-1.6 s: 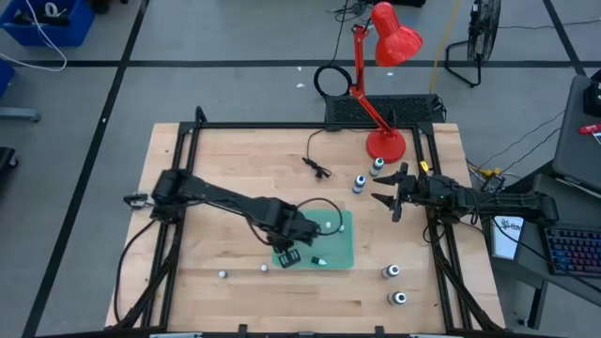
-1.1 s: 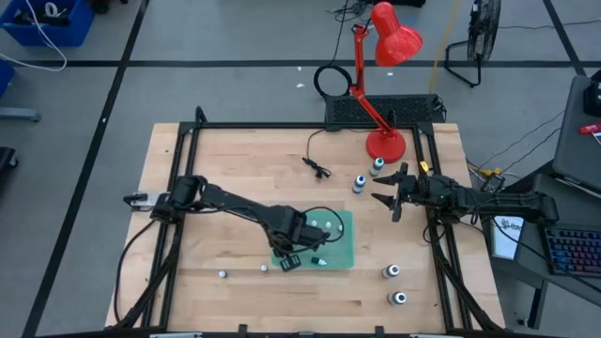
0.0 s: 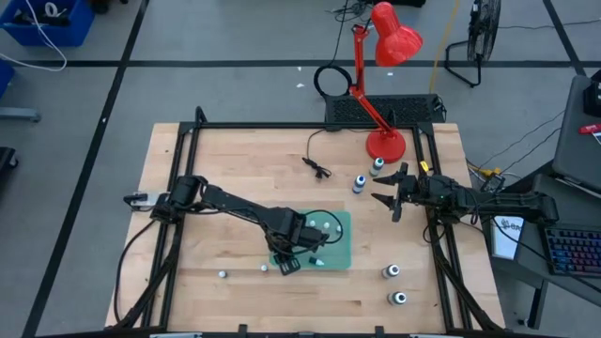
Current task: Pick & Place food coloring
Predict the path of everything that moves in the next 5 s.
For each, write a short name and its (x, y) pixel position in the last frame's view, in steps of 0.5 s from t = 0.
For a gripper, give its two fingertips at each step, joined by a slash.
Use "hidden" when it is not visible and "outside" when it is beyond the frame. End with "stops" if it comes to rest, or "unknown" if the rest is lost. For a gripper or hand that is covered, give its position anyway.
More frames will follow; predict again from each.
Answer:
robot's left gripper: (274, 248)/(278, 257) (283, 231)/(287, 241) (261, 257)/(266, 266) (262, 260)/(268, 268) (260, 262)/(266, 270) (261, 264)/(267, 271) (262, 266)/(264, 269) (275, 253)/(276, 256) (299, 226)/(300, 229) (299, 238)/(300, 241) (297, 232)/(298, 243)

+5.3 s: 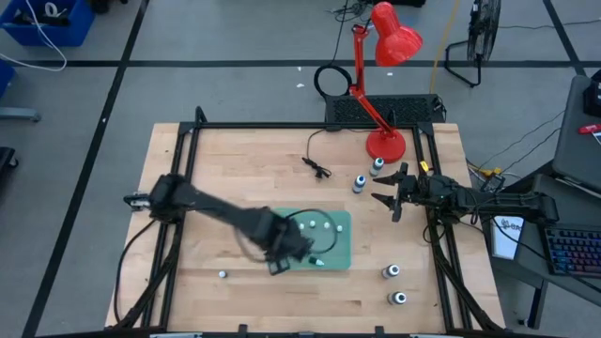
robot's left gripper: (271, 235)/(275, 247) (233, 259)/(242, 268) (218, 263)/(228, 271) (218, 270)/(228, 277) (217, 269)/(227, 276) (221, 272)/(224, 274) (264, 248)/(265, 251) (316, 218)/(316, 221) (312, 234)/(312, 237) (315, 236)/(315, 239) (315, 233)/(317, 244)

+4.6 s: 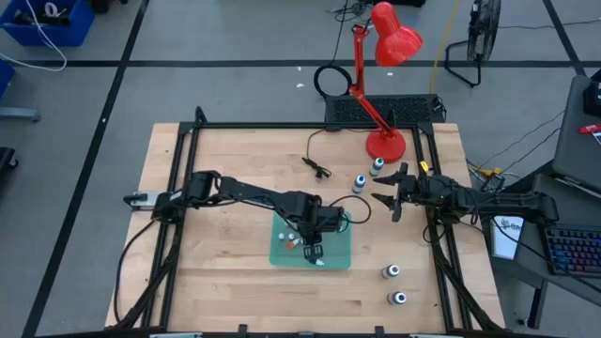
robot's left gripper: (315, 237)/(315, 240) (315, 231)/(318, 243) (311, 220)/(310, 238) (268, 193)/(269, 208) (249, 184)/(249, 197) (234, 175)/(238, 188) (228, 168)/(233, 180) stops
robot's right gripper: (370, 192)/(373, 180) (370, 192)/(373, 180) (370, 193)/(373, 180) (370, 192)/(373, 180) (370, 192)/(373, 180) (370, 192)/(373, 180) (371, 192)/(373, 179) (371, 190)/(374, 178) (374, 178)/(377, 170) (383, 157)/(392, 151) (378, 159)/(387, 152)

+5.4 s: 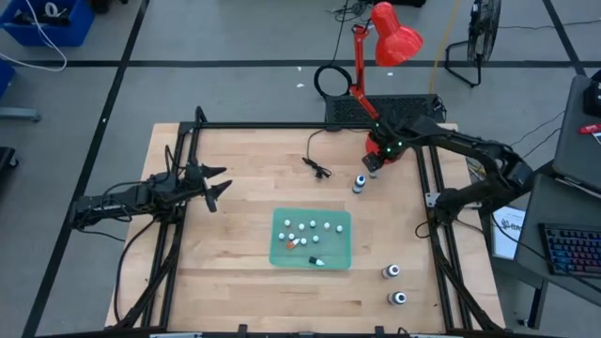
green food coloring bottle: (376, 169) (390, 180) (399, 194) (400, 192) (394, 181) (387, 170) (363, 179) (341, 188) (320, 196) stops
robot's left gripper: (228, 169)/(233, 180) (228, 169)/(233, 180) (228, 169)/(233, 180) (228, 169)/(233, 180) (228, 169)/(233, 180) (228, 169)/(233, 180) (225, 161)/(231, 173) (231, 168)/(233, 180) (277, 183)/(276, 198) (319, 194)/(316, 210) (325, 192)/(323, 208)
robot's right gripper: (373, 165)/(382, 159) (377, 172)/(385, 166) (395, 191)/(405, 186) (396, 202)/(406, 197) (396, 199)/(401, 195) (387, 180)/(392, 176) (363, 184)/(366, 178) (340, 196)/(342, 188) (324, 202)/(325, 194) stops

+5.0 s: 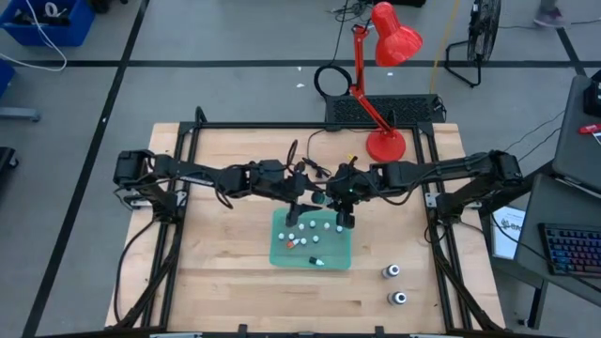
green food coloring bottle: (323, 199) (322, 196) (308, 177) (297, 183) (293, 189) (293, 186) (294, 187) (295, 188) (295, 186) (324, 198) hidden
robot's left gripper: (325, 192)/(323, 208) (324, 191)/(323, 200) (307, 172)/(307, 181) (286, 176)/(285, 185) (288, 183)/(287, 192) (287, 182)/(286, 191) (288, 182)/(287, 191) (289, 183)/(288, 192) (289, 183)/(288, 192) (286, 171)/(283, 195) (287, 160)/(289, 183)
robot's right gripper: (326, 204)/(327, 196) (325, 204)/(326, 195) (341, 195)/(344, 184) (318, 183)/(321, 171) (314, 186)/(315, 173) (314, 192)/(315, 179) (309, 192)/(308, 179) (302, 192)/(302, 179) (303, 190)/(303, 183) (332, 199)/(332, 191) (345, 230)/(343, 224)

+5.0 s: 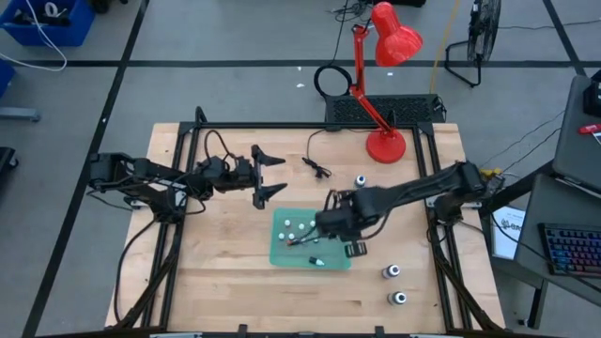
robot's left gripper: (287, 160)/(289, 183) (287, 159)/(291, 180) (287, 159)/(291, 181) (287, 162)/(291, 183) (288, 165)/(291, 186) (246, 163)/(247, 181) (228, 162)/(235, 177) stops
robot's right gripper: (345, 230)/(343, 224) (351, 244)/(349, 237) (346, 247)/(345, 233) (357, 230)/(357, 213) (360, 175)/(364, 161) (362, 169)/(367, 157) (364, 169)/(369, 157) (362, 171)/(366, 159) (359, 184)/(363, 172) (356, 186)/(360, 174) (355, 183)/(357, 175)

